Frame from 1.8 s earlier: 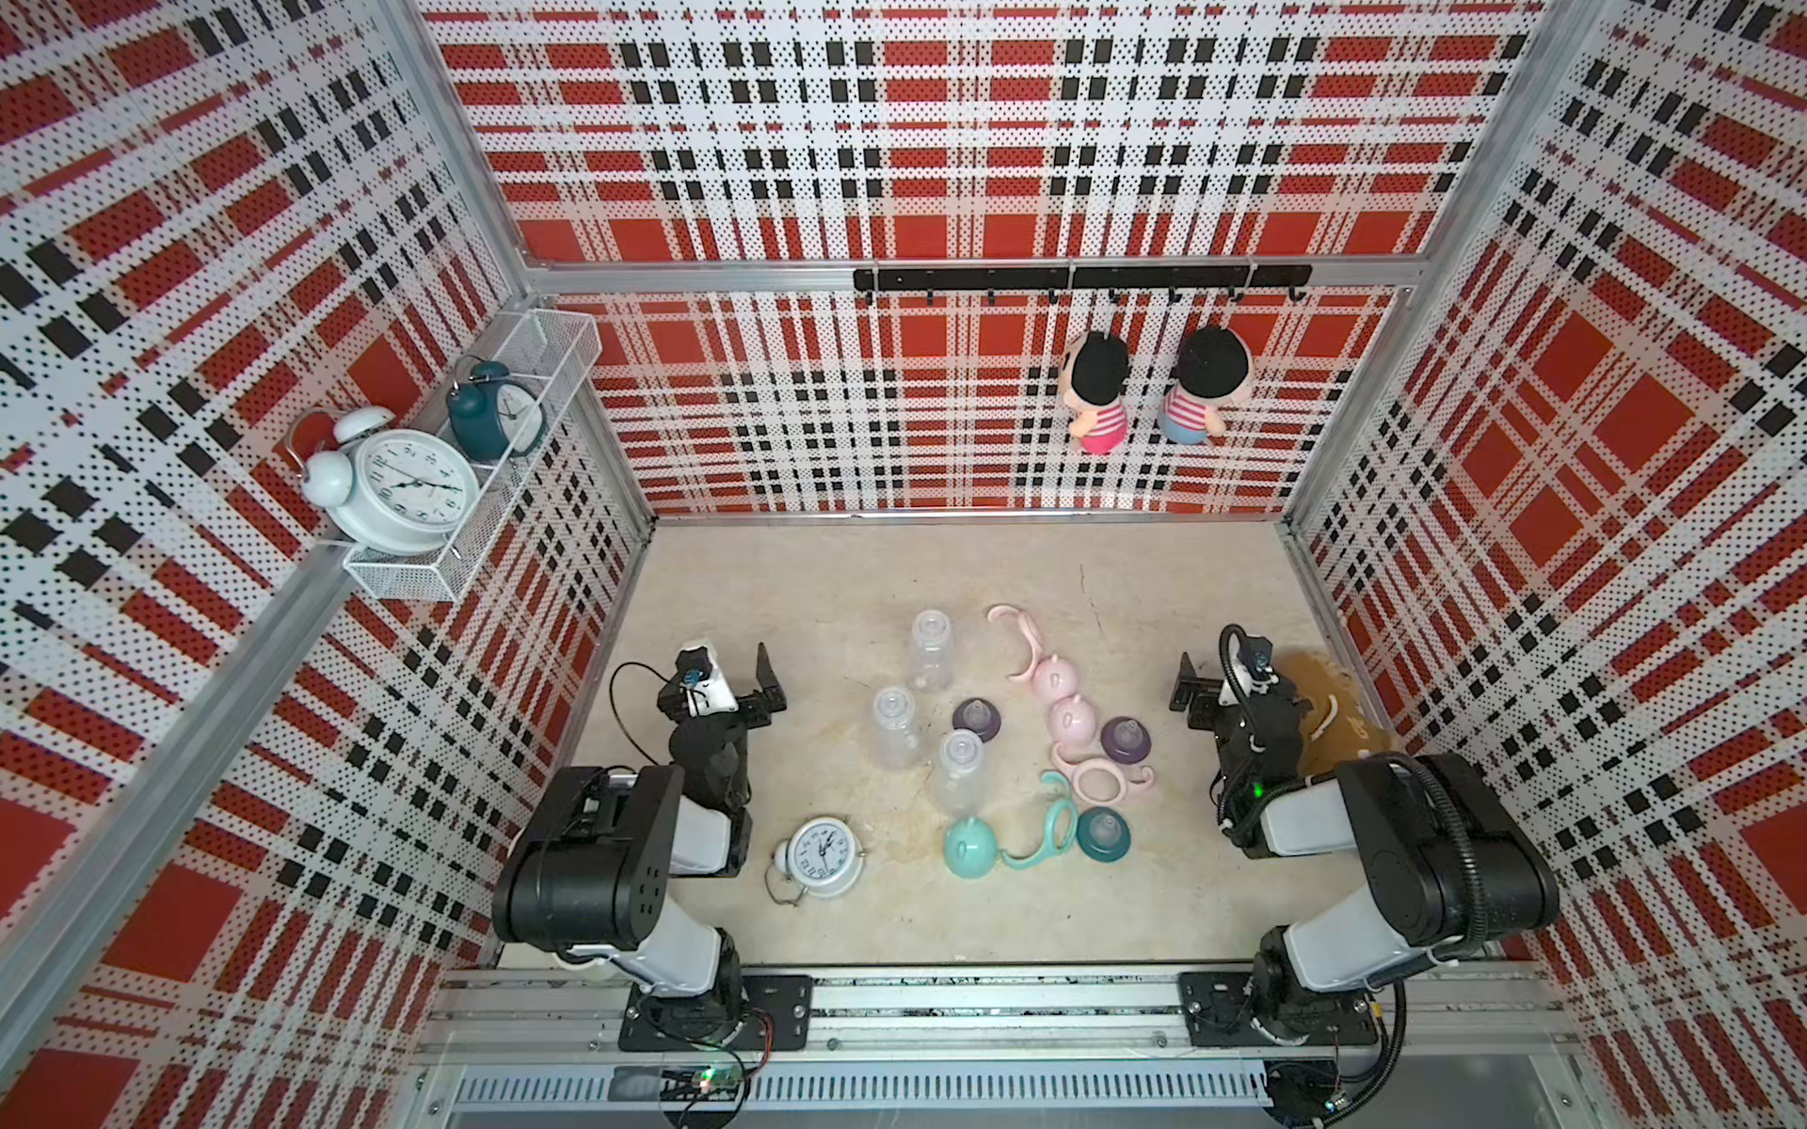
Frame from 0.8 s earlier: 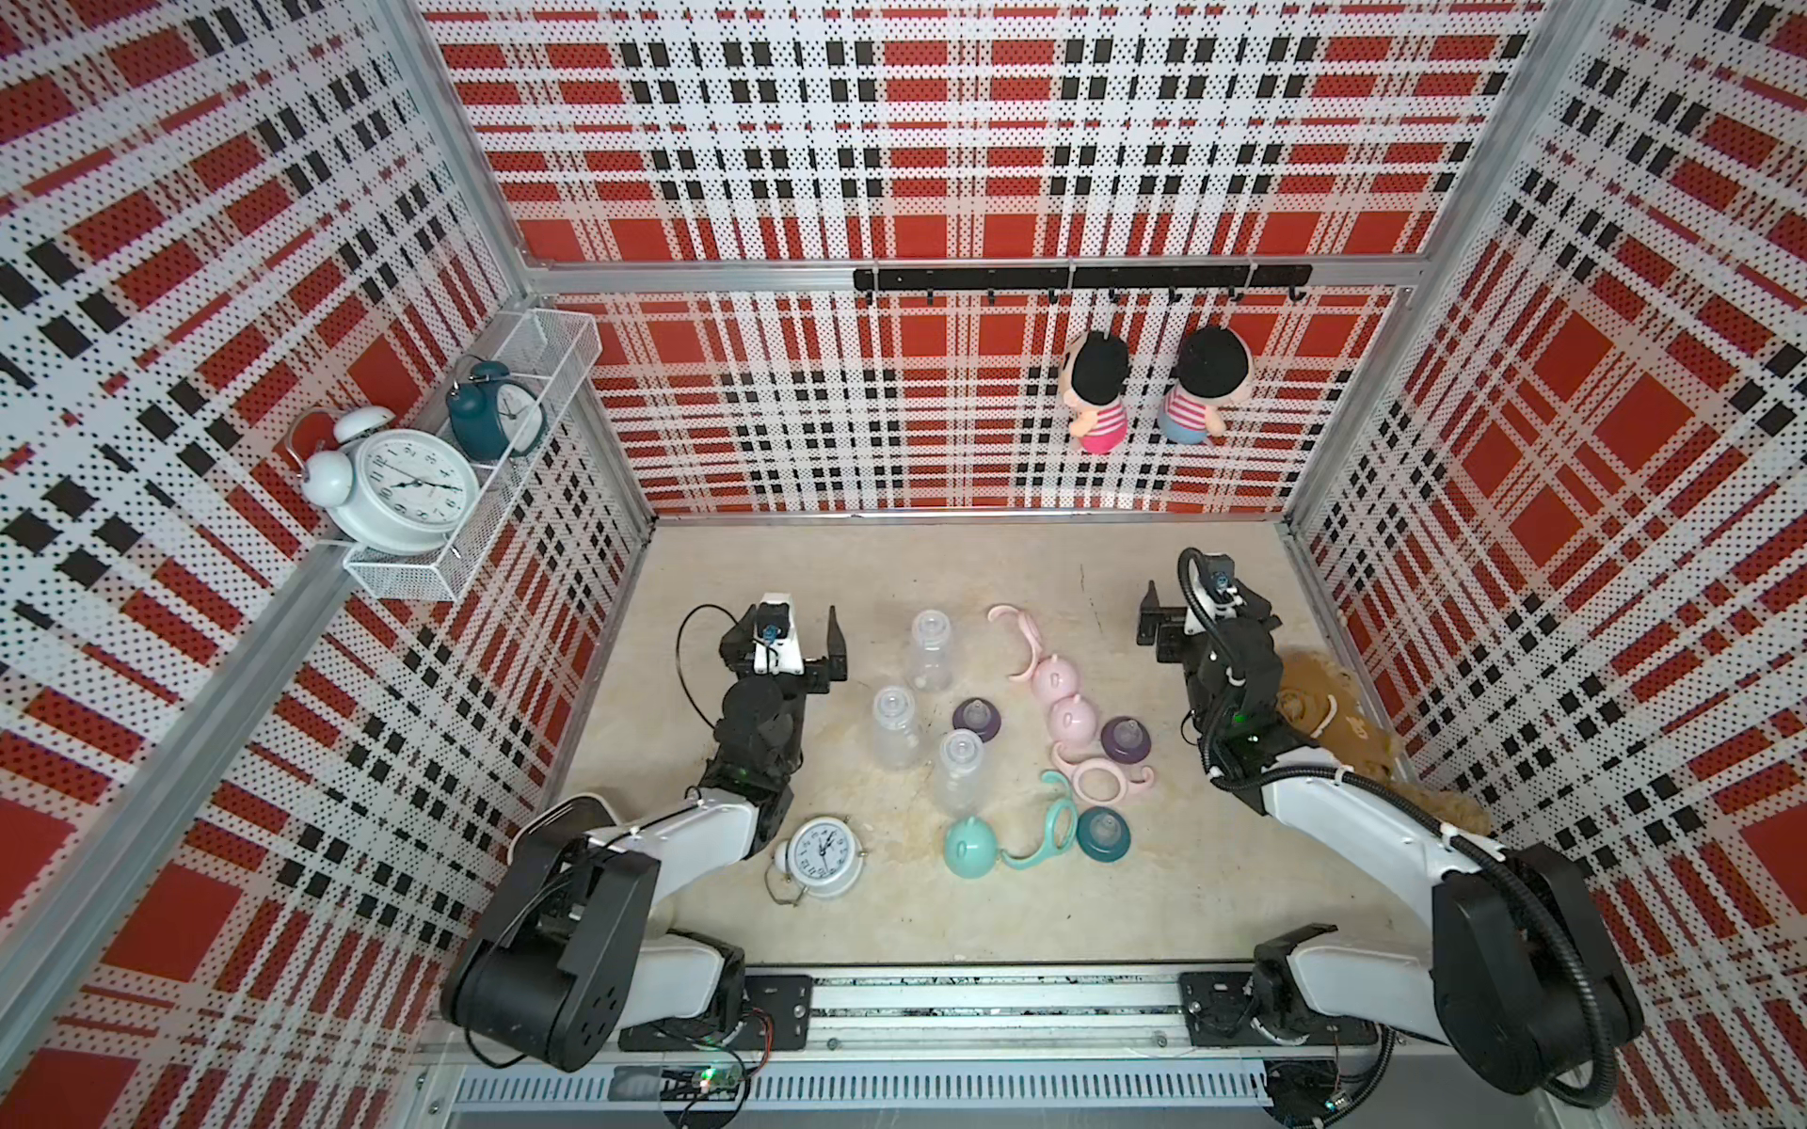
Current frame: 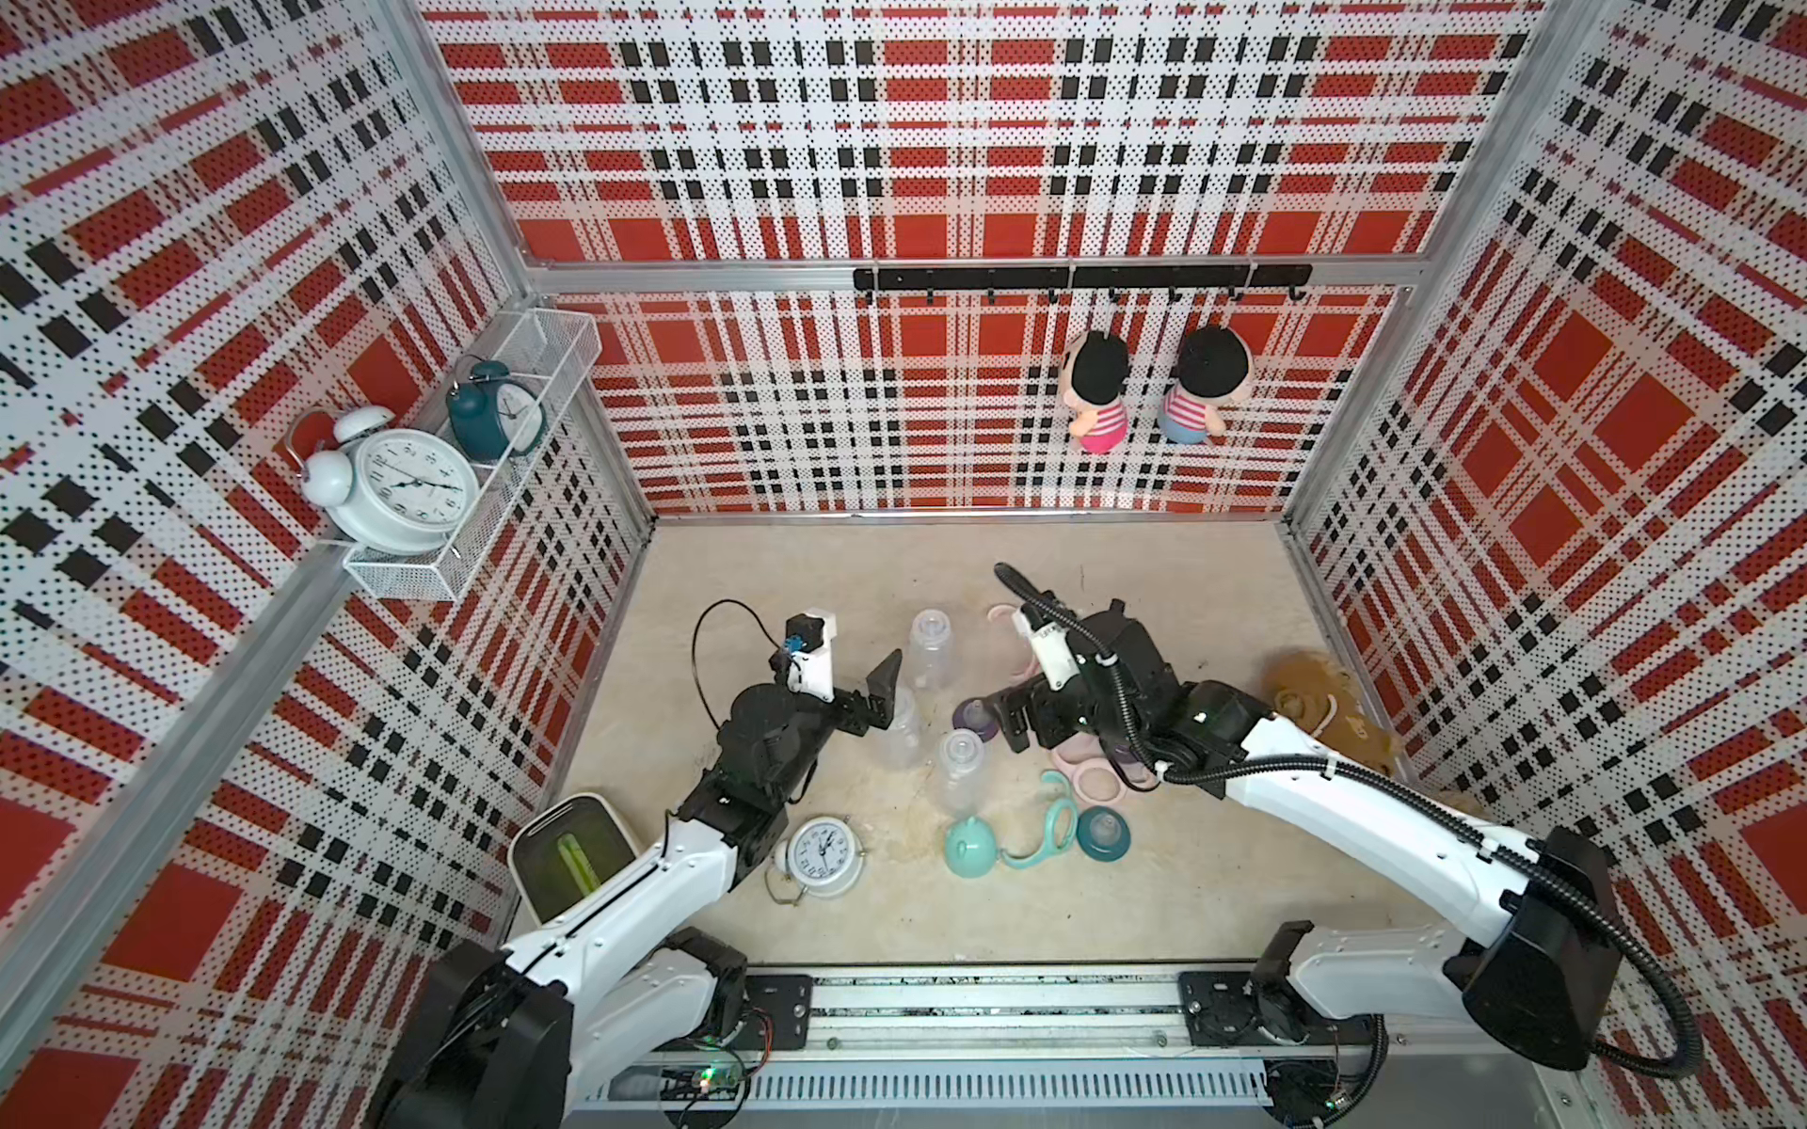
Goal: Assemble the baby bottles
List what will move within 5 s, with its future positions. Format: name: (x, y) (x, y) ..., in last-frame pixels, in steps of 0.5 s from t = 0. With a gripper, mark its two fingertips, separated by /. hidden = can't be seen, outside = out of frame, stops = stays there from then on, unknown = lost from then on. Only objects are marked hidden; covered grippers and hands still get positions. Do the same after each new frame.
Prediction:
clear baby bottle: (960, 773) (960, 773) (960, 773) (960, 773) (960, 773) (960, 773) (960, 773) (960, 773) (967, 764) (1002, 717) (1018, 689)
robot's left gripper: (831, 637)/(899, 655) (826, 644)/(893, 658) (827, 650)/(894, 662) (828, 651)/(894, 663) (829, 652)/(895, 664) (836, 653)/(901, 667) (843, 653)/(906, 668) (851, 655)/(911, 672) (866, 661)/(919, 680) (912, 669)/(960, 706) (975, 695)/(1015, 747)
robot's right gripper: (988, 701)/(1050, 667) (956, 756)/(1010, 712) (928, 758)/(979, 713) (939, 750)/(992, 705) (949, 756)/(1002, 706) (946, 764)/(998, 713) (944, 776)/(992, 730) (942, 774)/(979, 740) (949, 765)/(983, 735) (1000, 705)/(1038, 680) (1014, 670)/(1052, 644)

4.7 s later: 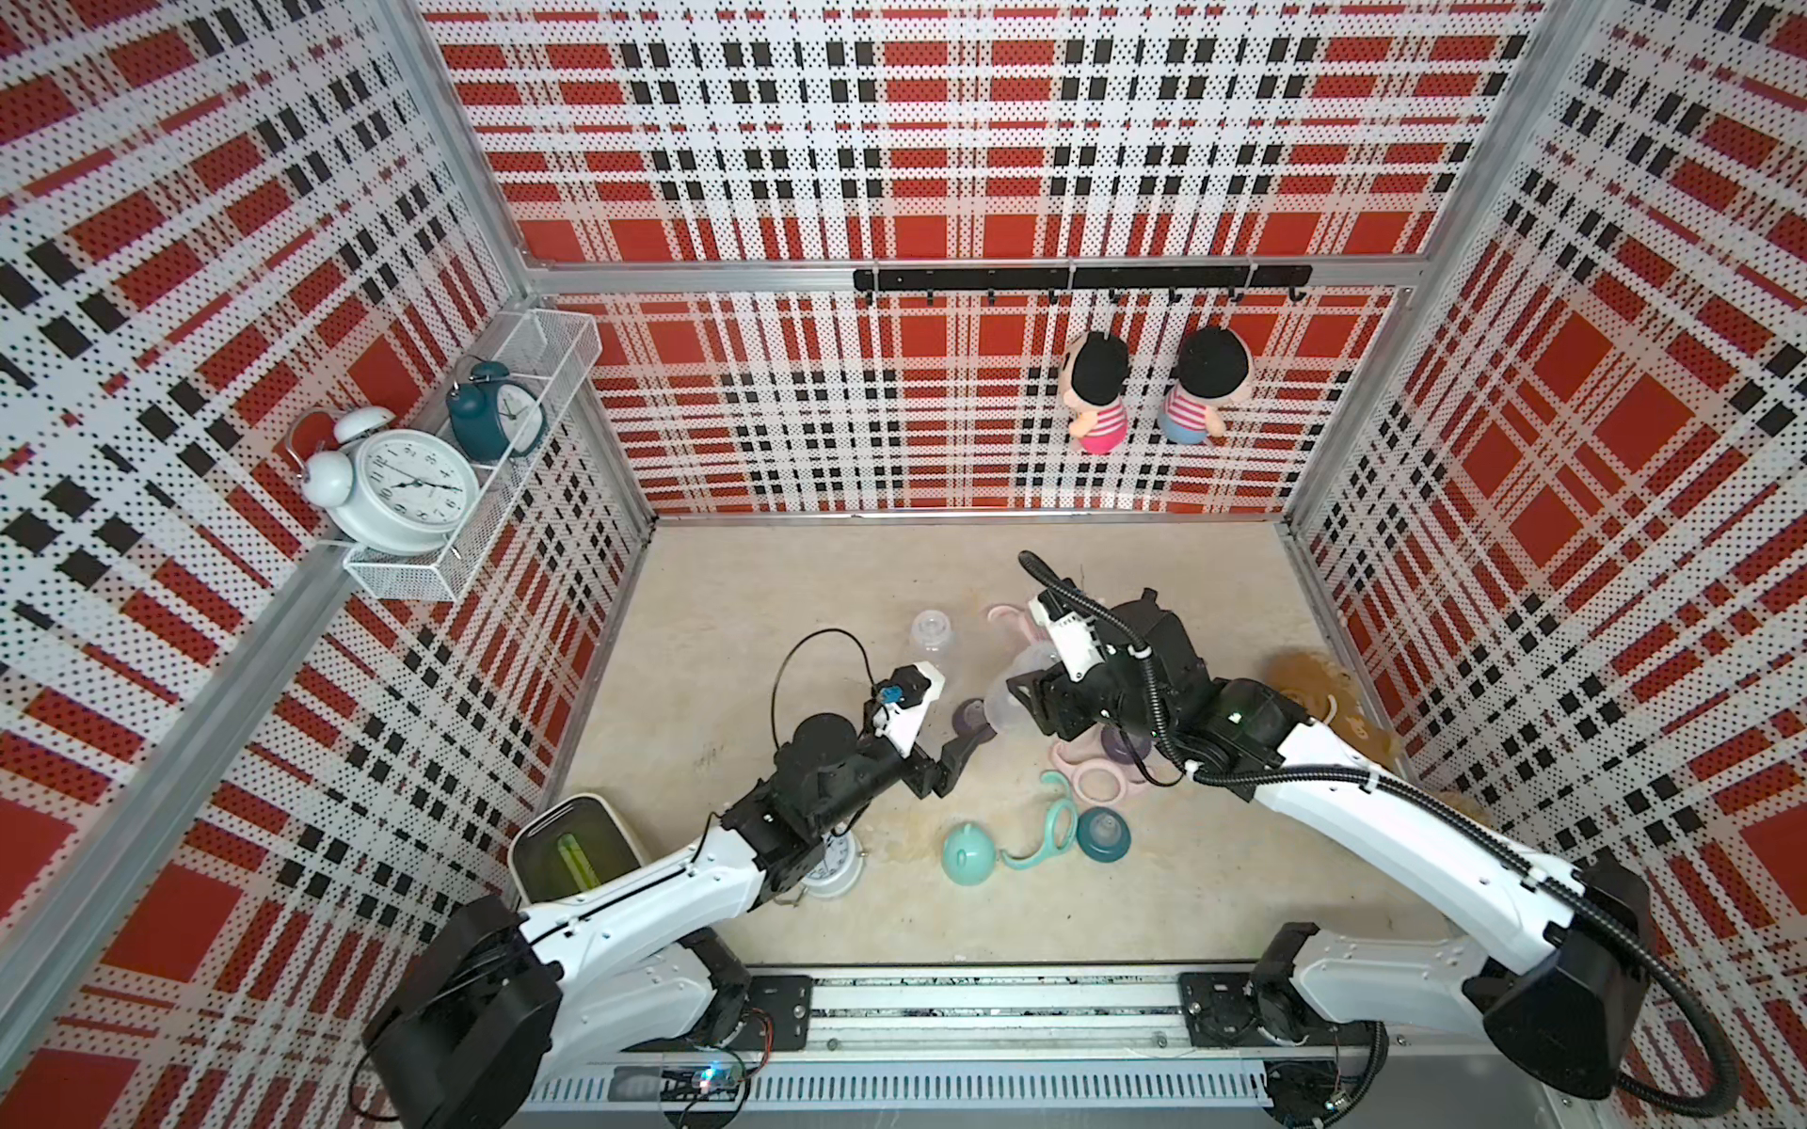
clear baby bottle: (1019, 694) (1016, 686) (997, 697) (991, 701) (958, 691) (932, 685) (940, 694) (940, 692) stops
robot's left gripper: (942, 683)/(987, 728) (982, 690)/(1024, 749) (980, 683)/(1027, 751) (980, 687)/(1020, 742) (945, 672)/(988, 719) (921, 665)/(967, 713) (934, 678)/(979, 726) (931, 677)/(977, 724) stops
robot's right gripper: (1012, 682)/(1051, 658) (1008, 679)/(1043, 650) (985, 692)/(1013, 663) (974, 695)/(1013, 654) (1039, 679)/(1100, 651) (1033, 788)/(1097, 772) (1033, 814)/(1072, 811) (1041, 820)/(1060, 818) (1029, 797)/(1043, 789) (1019, 796)/(1070, 784) (1027, 813)/(1063, 817)

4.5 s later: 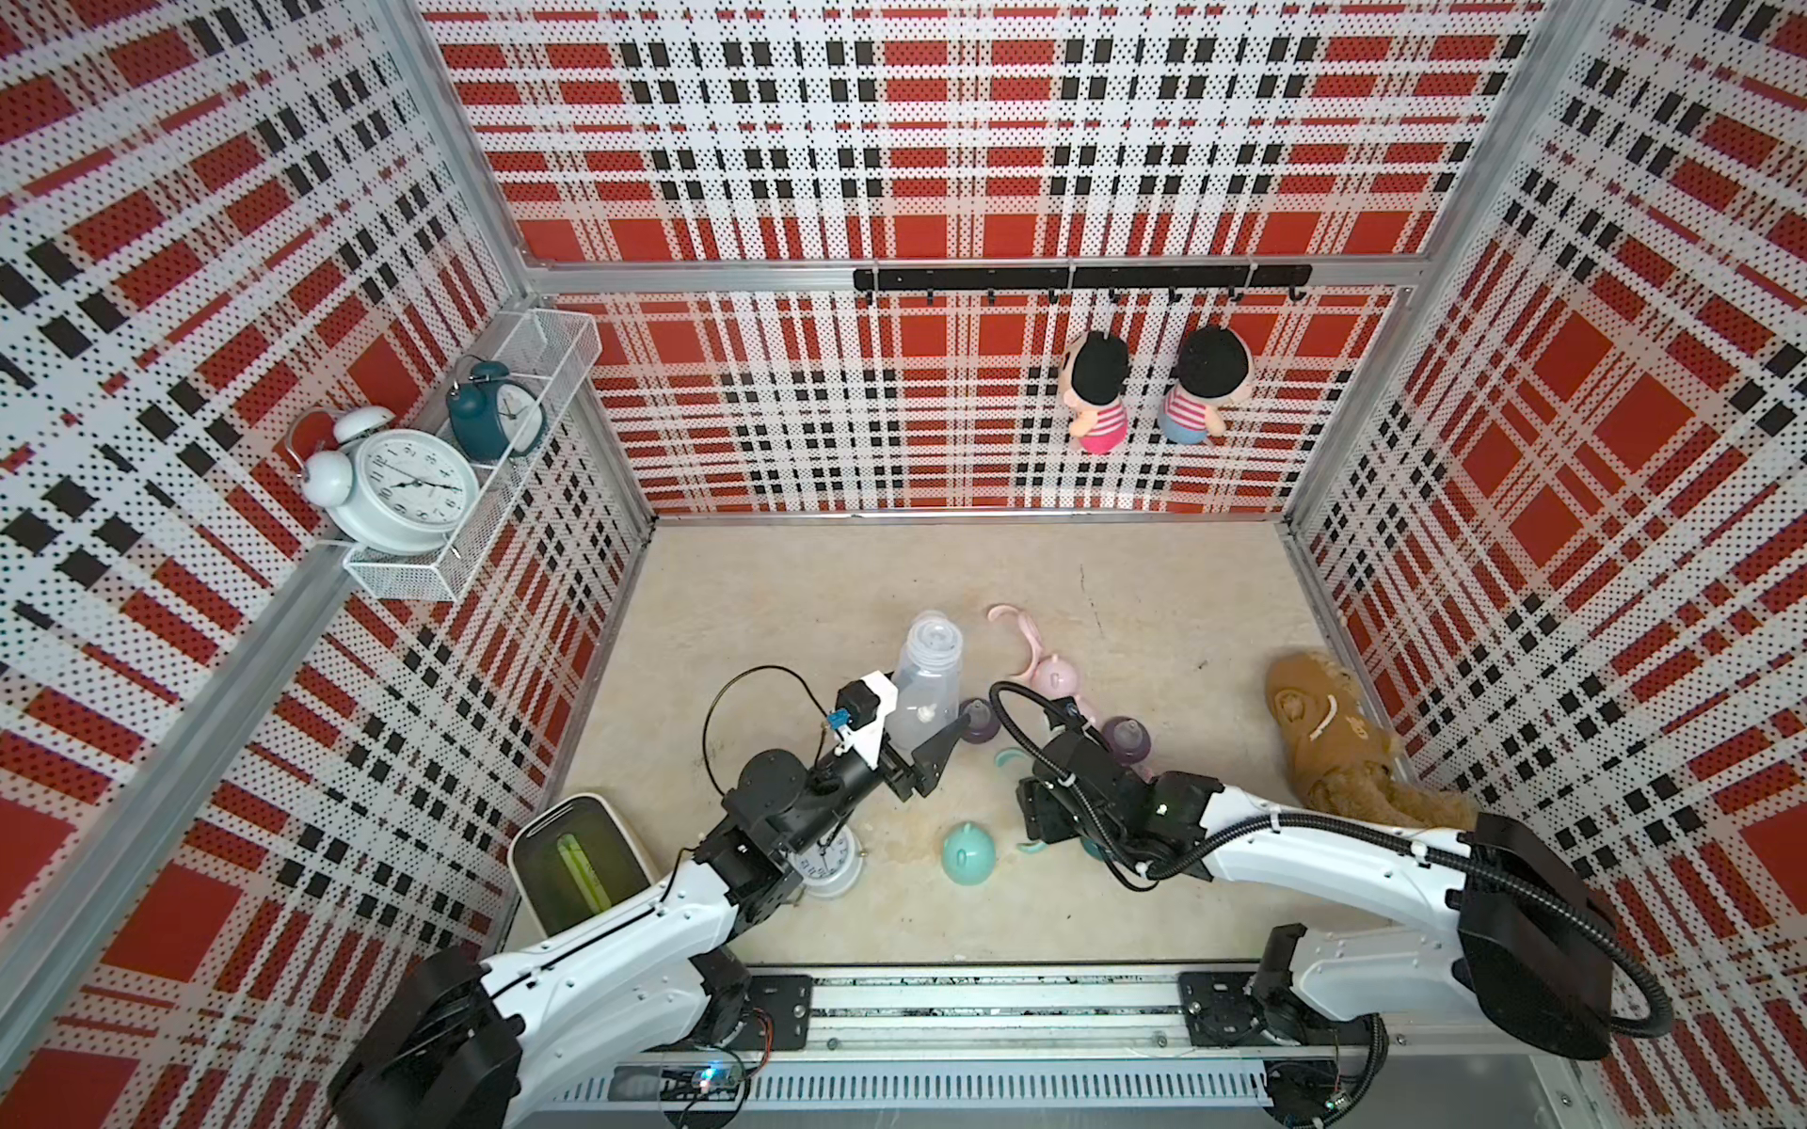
clear baby bottle: (926, 683) (929, 684) (933, 685) (937, 688) (952, 697) (982, 697) (994, 694) (991, 699) (988, 695) (984, 689) (980, 683)
mint green handle ring: (1039, 802) hidden hidden hidden (1076, 663) (1042, 598) (1008, 632) (999, 642) (995, 647) stops
robot's left gripper: (918, 670)/(965, 716) (920, 672)/(967, 718) (922, 673)/(969, 719) (929, 673)/(974, 720) (941, 684)/(984, 731) (971, 692)/(1011, 740) (994, 672)/(1034, 718) (998, 673)/(1036, 718) (1001, 675)/(1037, 720) (1000, 671)/(1035, 716) (975, 674)/(1011, 720)
robot's right gripper: (1019, 796)/(1070, 784) (1027, 813)/(1063, 817) (1042, 829)/(1066, 833) (1069, 823)/(1076, 824) (1116, 699)/(1125, 699) (1099, 619)/(1108, 617) (1073, 637)/(1081, 634) (1070, 641)/(1079, 638) (1069, 653)/(1078, 649) (1046, 677)/(1082, 656) (1048, 679)/(1127, 644)

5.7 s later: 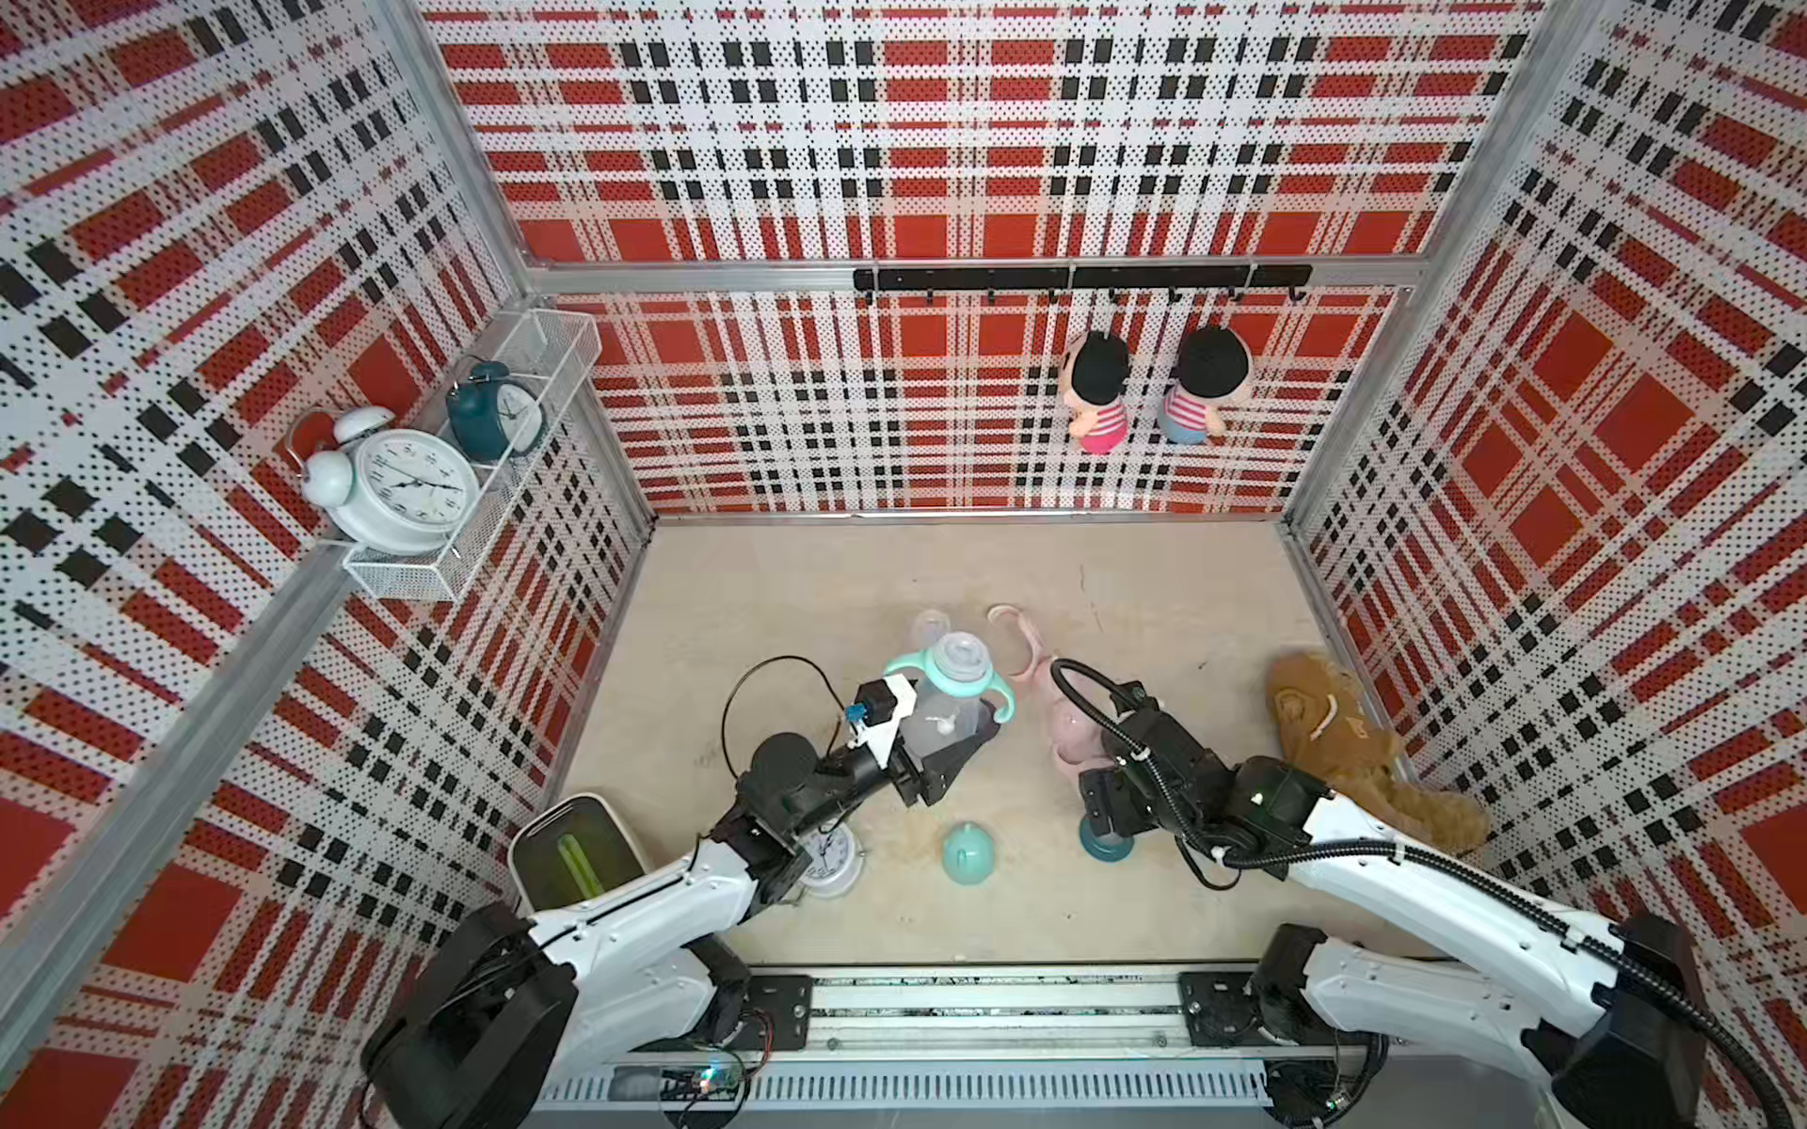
clear baby bottle: (949, 697) (952, 699) (954, 701) (957, 703) (969, 717) (981, 731) (990, 742) stops
mint green handle ring: (954, 677) (957, 679) (960, 681) (963, 683) (976, 696) (989, 709) (999, 719) stops
dark teal nipple collar: (1107, 833) hidden hidden hidden hidden hidden (1057, 667) (1028, 688) (1022, 698) stops
robot's left gripper: (944, 682)/(982, 734) (943, 682)/(982, 734) (949, 688)/(987, 740) (950, 688)/(988, 740) (954, 694)/(991, 745) (971, 709)/(1005, 766) (985, 726)/(1016, 785) (987, 724)/(1018, 784) (984, 723)/(1017, 783) stops
robot's right gripper: (1085, 787)/(1155, 770) (1085, 830)/(1149, 825) (1080, 834)/(1141, 828) (1080, 830)/(1131, 825) (1077, 808)/(1127, 803) (1064, 700)/(1115, 688) (1029, 667)/(1073, 644) (1010, 702)/(1048, 675) (1002, 717)/(1036, 689) (997, 720)/(1029, 691) (990, 706)/(1029, 693)

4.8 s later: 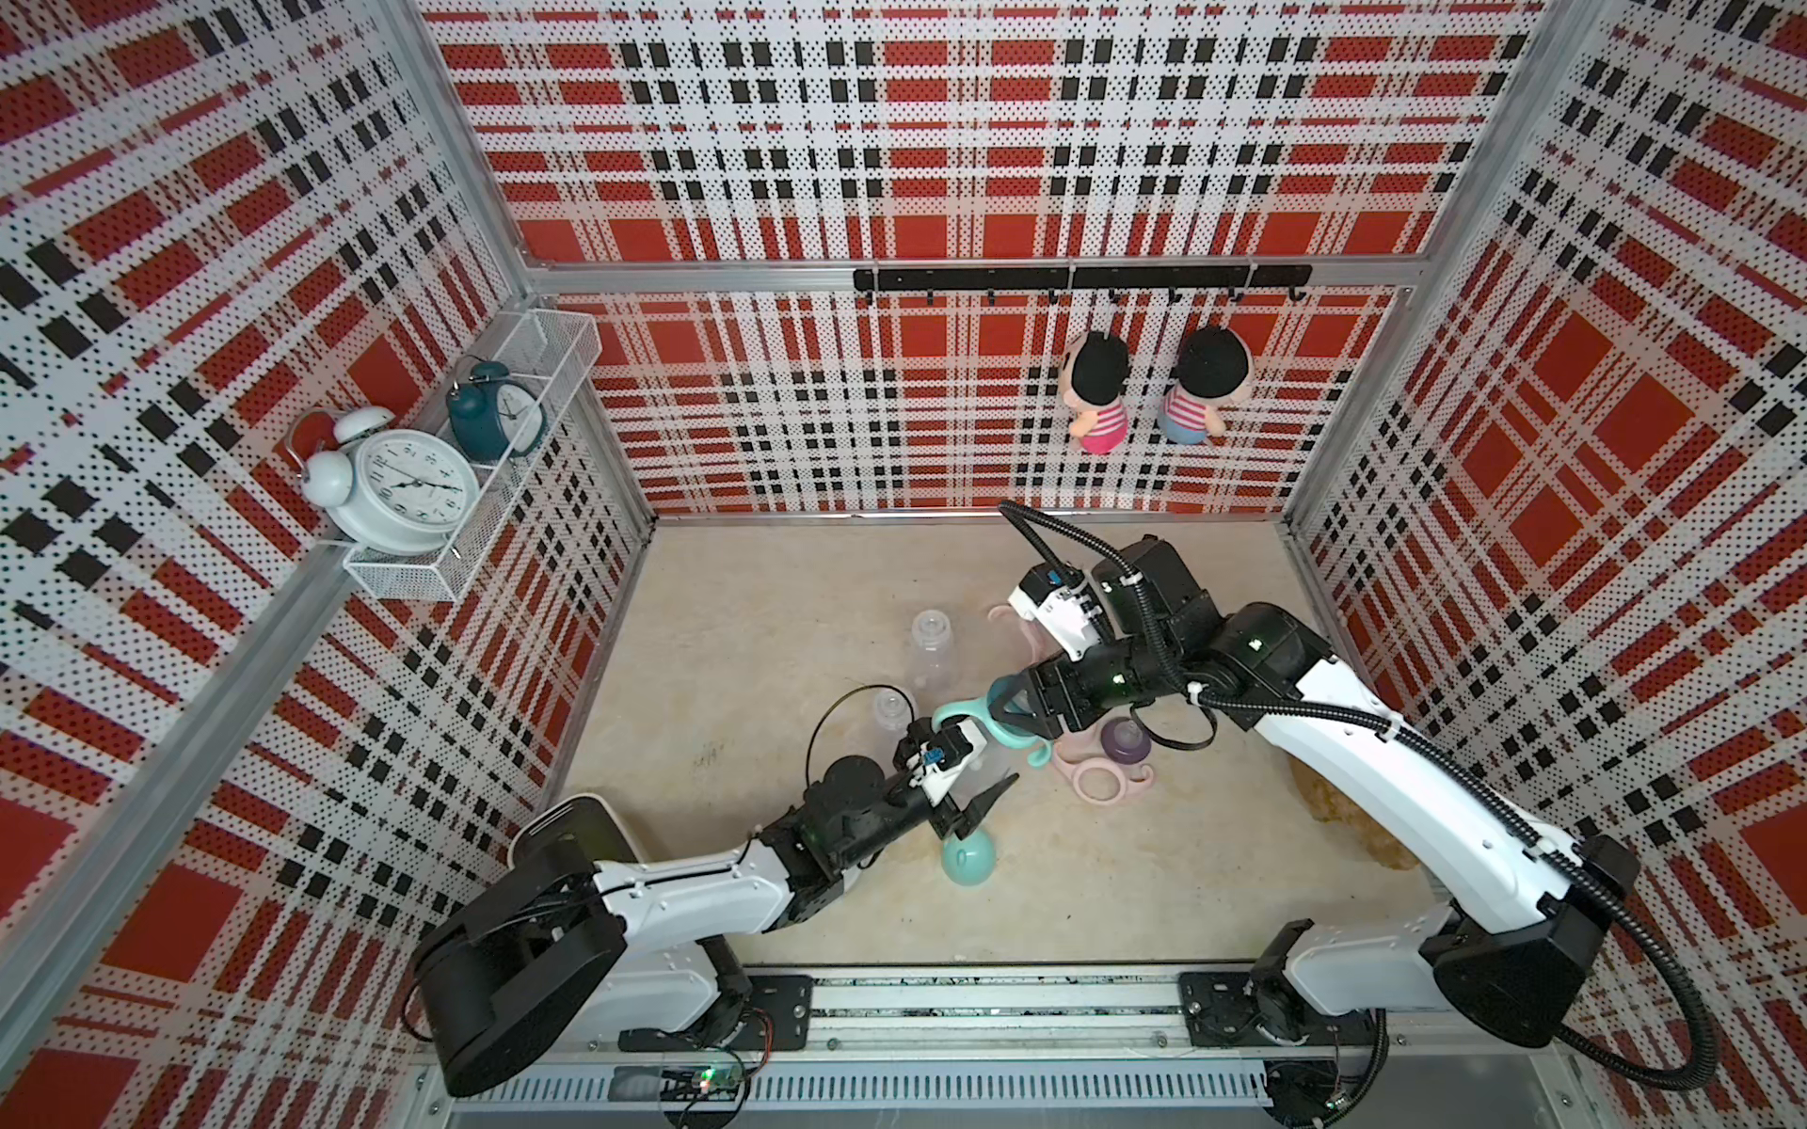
clear baby bottle: (988, 748) (991, 751) (1002, 737) (1019, 731) (1022, 734) (1013, 730) stops
mint green handle ring: (997, 725) (997, 723) (1008, 703) (1025, 703) (1031, 703) (1025, 699) stops
dark teal nipple collar: (1014, 700) (1016, 697) (1028, 677) (1048, 683) (1053, 683) (1042, 678) (1033, 676) stops
robot's left gripper: (978, 721)/(1016, 776) (968, 720)/(1015, 766) (980, 698)/(1030, 743) (999, 692)/(1048, 740) (1008, 692)/(1055, 743) (1006, 687)/(1050, 739) (1003, 688)/(1039, 744) (1011, 697)/(1038, 756) stops
robot's right gripper: (993, 714)/(1028, 691) (989, 692)/(1033, 698) (998, 667)/(1047, 676) (997, 668)/(1053, 673) (997, 664)/(1058, 669) (997, 668)/(1065, 669) (1027, 668)/(1091, 649) (1020, 687)/(1075, 646) (998, 694)/(1048, 646) (991, 692)/(1039, 645) (991, 694)/(1034, 651)

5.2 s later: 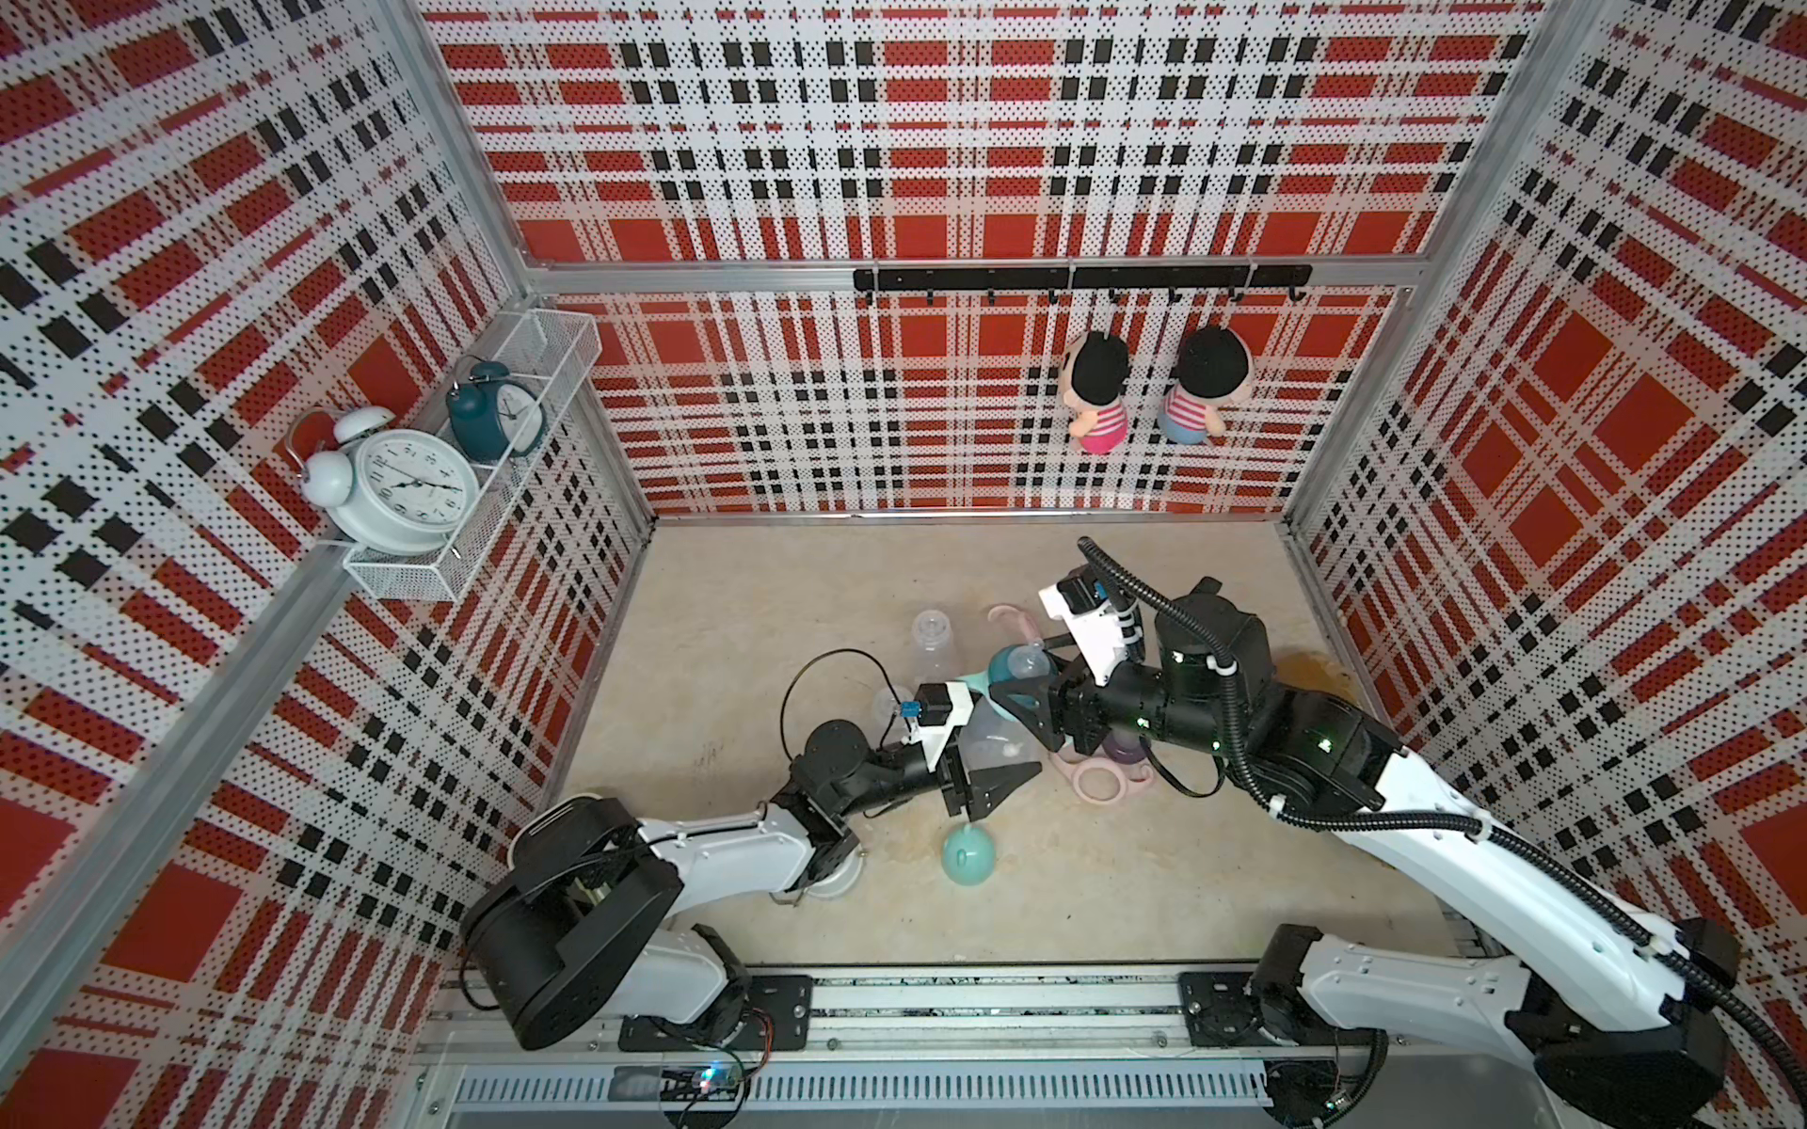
robot's left gripper: (1015, 703)/(1038, 763) (1007, 693)/(1037, 748) (991, 676)/(1045, 715) (985, 660)/(1040, 697) (995, 673)/(1032, 726) (1010, 695)/(1034, 756) (1009, 696)/(1032, 757) (1006, 691)/(1031, 750) (999, 673)/(1047, 719) (1003, 666)/(1057, 707) (1032, 690)/(1057, 750)
robot's right gripper: (993, 690)/(1031, 652) (987, 675)/(1029, 643) (993, 635)/(1044, 633) (983, 631)/(1045, 627) (991, 653)/(1048, 618) (1000, 675)/(1042, 627) (994, 690)/(1027, 649) (993, 681)/(1028, 644) (988, 646)/(1038, 633) (988, 635)/(1056, 630) (1022, 654)/(1069, 618)

